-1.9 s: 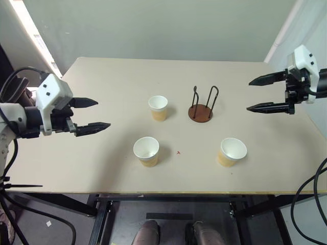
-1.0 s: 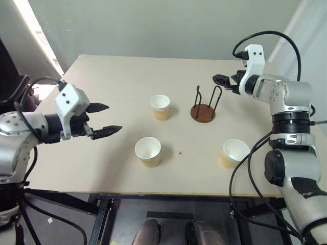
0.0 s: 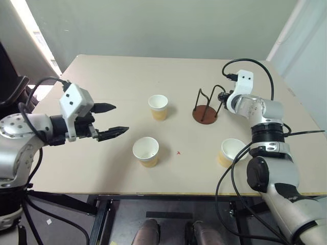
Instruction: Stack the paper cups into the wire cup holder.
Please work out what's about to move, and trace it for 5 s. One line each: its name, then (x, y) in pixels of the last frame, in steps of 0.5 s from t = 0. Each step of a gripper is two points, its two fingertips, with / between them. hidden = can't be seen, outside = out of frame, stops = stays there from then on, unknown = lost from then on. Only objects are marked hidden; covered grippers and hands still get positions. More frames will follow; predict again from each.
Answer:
wire cup holder with wooden base: (207, 107) (194, 119) (184, 146) (184, 146) (184, 146) (182, 147) stops
yellow and white paper cup: (231, 152) (231, 152) (231, 152) (231, 152) (231, 152) (231, 152) (231, 152) (215, 109) (196, 109) (189, 125) (182, 141)
left gripper: (117, 107)/(129, 128) (121, 107)/(133, 129) (134, 110)/(143, 133) (139, 112)/(147, 135) (144, 114)/(150, 138) (148, 122)/(152, 148) (147, 123)/(150, 150) (139, 119)/(144, 145) (137, 119)/(142, 143) (141, 122)/(143, 146) (145, 125)/(145, 148)
right gripper: (219, 95)/(220, 99) (203, 103)/(203, 106) (187, 120)/(186, 125) (207, 94)/(202, 110) (240, 99)/(238, 126) (232, 133)/(232, 157) (227, 150)/(227, 162) (221, 110)/(214, 121) (206, 102)/(200, 116) (204, 99)/(200, 119) (201, 96)/(201, 121)

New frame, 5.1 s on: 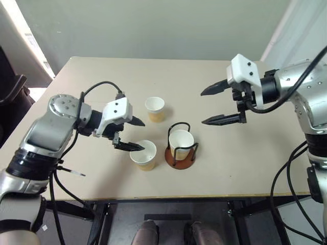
yellow and white paper cup: (181, 144) (181, 144) (181, 144) (184, 145) (187, 146) stops
yellow and white paper cup: (144, 155) (142, 154) (139, 154) (156, 143) (173, 133) (183, 130) (187, 137) (190, 141) stops
yellow and white paper cup: (155, 110) (155, 110) (155, 110) (157, 110) (160, 110) (161, 110) (161, 110) (161, 110) (161, 110) (158, 110) (163, 101)
left gripper: (146, 126)/(145, 149) (146, 132)/(145, 146) (146, 140)/(147, 145) (164, 129)/(165, 135) (182, 118)/(183, 125) (193, 113)/(192, 122) (203, 109)/(194, 129) (200, 97)/(194, 121) (162, 100)/(163, 119) (160, 110)/(160, 116) (163, 100)/(165, 104)
right gripper: (200, 95)/(201, 122) (200, 104)/(201, 132) (200, 110)/(201, 139) (211, 109)/(211, 139) (223, 109)/(221, 139) (230, 109)/(227, 139) (229, 107)/(226, 137) (221, 103)/(217, 131) (205, 86)/(193, 106) (210, 87)/(196, 107) (226, 90)/(215, 113)

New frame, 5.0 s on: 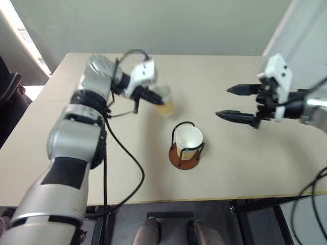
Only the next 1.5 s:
yellow and white paper cup: (163, 101) (184, 119) (184, 124) (183, 127)
left gripper: (163, 100)/(165, 104) (179, 120)/(180, 127) (179, 125)/(180, 131) (178, 129)/(179, 134)
right gripper: (226, 90)/(215, 113) (239, 89)/(234, 119) (236, 95)/(230, 124) (235, 96)/(230, 125)

